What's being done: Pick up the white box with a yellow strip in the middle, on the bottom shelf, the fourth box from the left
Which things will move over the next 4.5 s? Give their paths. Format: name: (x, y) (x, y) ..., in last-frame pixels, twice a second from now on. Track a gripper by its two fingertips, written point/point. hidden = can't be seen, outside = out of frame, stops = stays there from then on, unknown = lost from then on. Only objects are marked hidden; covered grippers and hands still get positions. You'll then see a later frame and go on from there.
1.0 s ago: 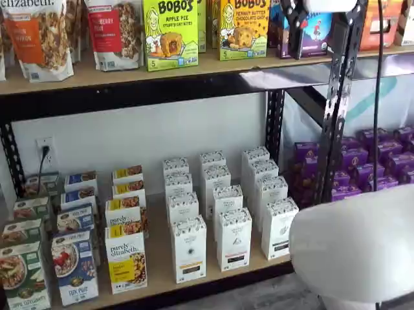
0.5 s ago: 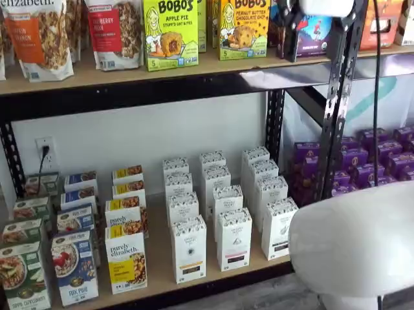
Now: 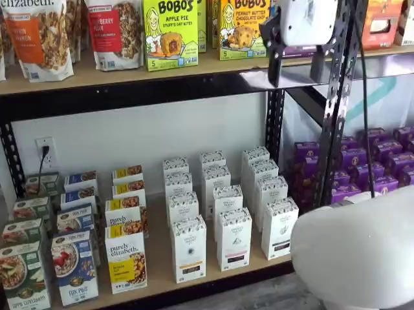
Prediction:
gripper: (274, 82)/(312, 80) (256, 117)/(293, 113) (244, 148)/(279, 141) (224, 171)/(256, 165) (209, 191)/(240, 185) (197, 204)/(227, 198) (195, 209)/(223, 203) (194, 217)/(221, 210) (193, 224)/(219, 217) (187, 224)/(211, 217)

